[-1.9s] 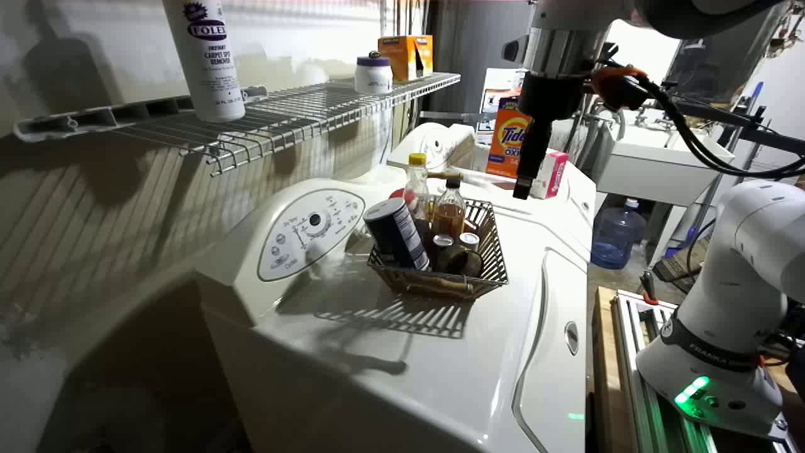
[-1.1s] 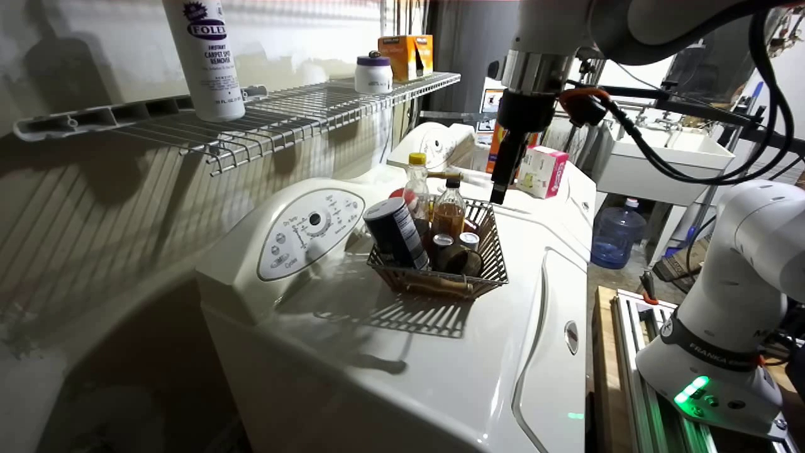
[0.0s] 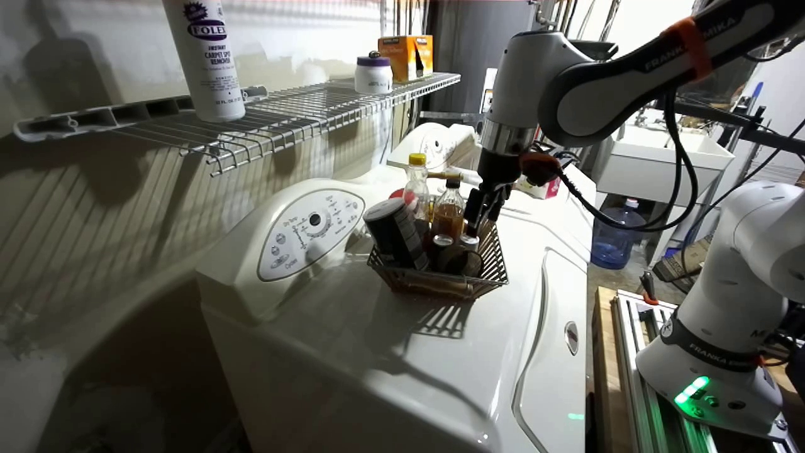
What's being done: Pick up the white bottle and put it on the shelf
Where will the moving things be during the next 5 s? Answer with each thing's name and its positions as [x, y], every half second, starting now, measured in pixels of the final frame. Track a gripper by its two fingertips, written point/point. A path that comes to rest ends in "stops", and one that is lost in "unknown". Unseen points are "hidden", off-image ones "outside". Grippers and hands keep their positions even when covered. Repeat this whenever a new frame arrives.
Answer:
slim white bottle: [465, 254] [466, 254] [467, 254] [468, 254] [469, 253] [475, 248] [487, 211] [489, 161] [459, 99] [412, 77] [395, 70]
gripper: [491, 220]/[472, 235] [489, 225]/[465, 237] [486, 230]/[461, 241] [479, 236]/[460, 244] [475, 239]/[462, 245] [482, 235]/[470, 241] [501, 201]/[490, 210] [505, 139]/[494, 146] [477, 76]/[467, 80] [416, 58]/[404, 59] [411, 54]/[399, 56]

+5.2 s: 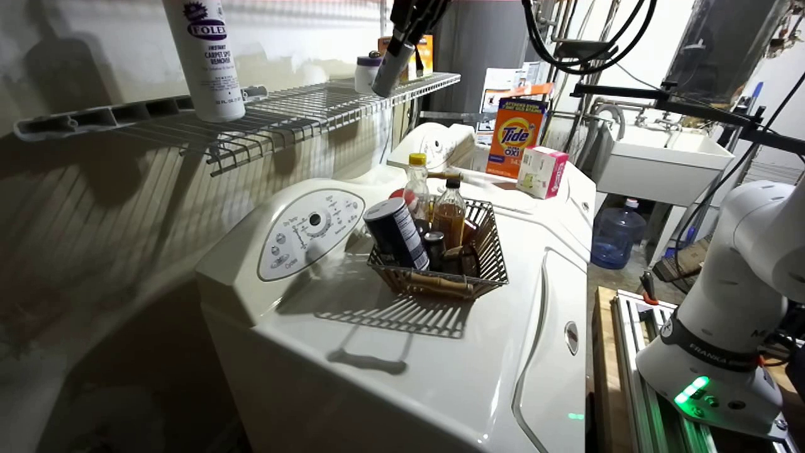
slim white bottle: [392, 68] [379, 68] [362, 65] [343, 67] [333, 74] [326, 82] [319, 88] stops
gripper: [406, 51]/[394, 52] [396, 53]/[382, 53] [376, 48]/[361, 48] [355, 52]/[340, 54] [344, 59]/[333, 65] [333, 61]/[326, 70] [324, 69]/[318, 79] [324, 69]/[316, 80] [324, 72]/[311, 92] [325, 54]/[308, 72] [326, 26]/[302, 35]

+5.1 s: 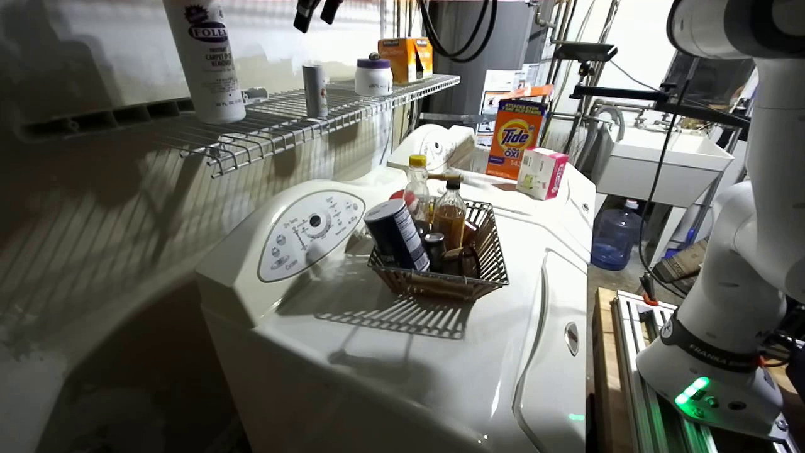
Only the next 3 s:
gripper: [326, 17]/[301, 25] [355, 16]/[331, 24] [390, 35]/[370, 45] [411, 51]/[394, 62] stops

